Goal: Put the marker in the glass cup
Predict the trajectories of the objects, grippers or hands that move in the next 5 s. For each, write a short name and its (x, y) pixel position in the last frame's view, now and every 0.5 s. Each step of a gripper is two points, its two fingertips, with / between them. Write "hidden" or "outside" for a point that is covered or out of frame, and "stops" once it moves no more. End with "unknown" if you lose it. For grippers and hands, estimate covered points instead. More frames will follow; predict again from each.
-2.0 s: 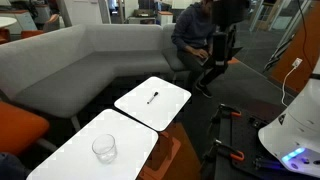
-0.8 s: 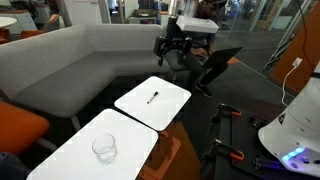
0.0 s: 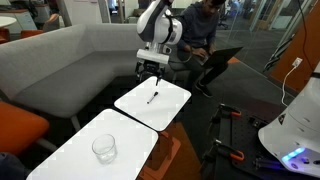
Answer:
black and white marker: (153, 98) (153, 98) (153, 98) (153, 98) (153, 98) (153, 98) (152, 98) (153, 99) (152, 99) (139, 100) (125, 100)
gripper: (156, 85)/(141, 81) (157, 92)/(144, 88) (157, 96)/(145, 92) (161, 95)/(150, 91) (161, 96)/(151, 93) (157, 96)/(154, 95) (155, 96)/(154, 96) (158, 99)/(152, 97) (155, 97)/(153, 97) (143, 96)/(141, 96) (122, 96)/(120, 96)

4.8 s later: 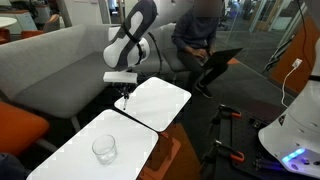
black and white marker: (126, 102) (123, 97) (121, 93) (121, 92) (111, 92) (93, 97) (85, 106) (82, 119) (86, 132) (88, 134) (91, 136)
gripper: (128, 97)/(126, 97) (118, 91)/(116, 91) (118, 89)/(116, 90) (119, 88)/(117, 89) (109, 89)/(108, 91) (91, 94)/(90, 95) (82, 100)/(81, 102) (78, 118)/(79, 120) (87, 134)/(90, 135) (100, 135)/(103, 136) (88, 135)/(91, 136)

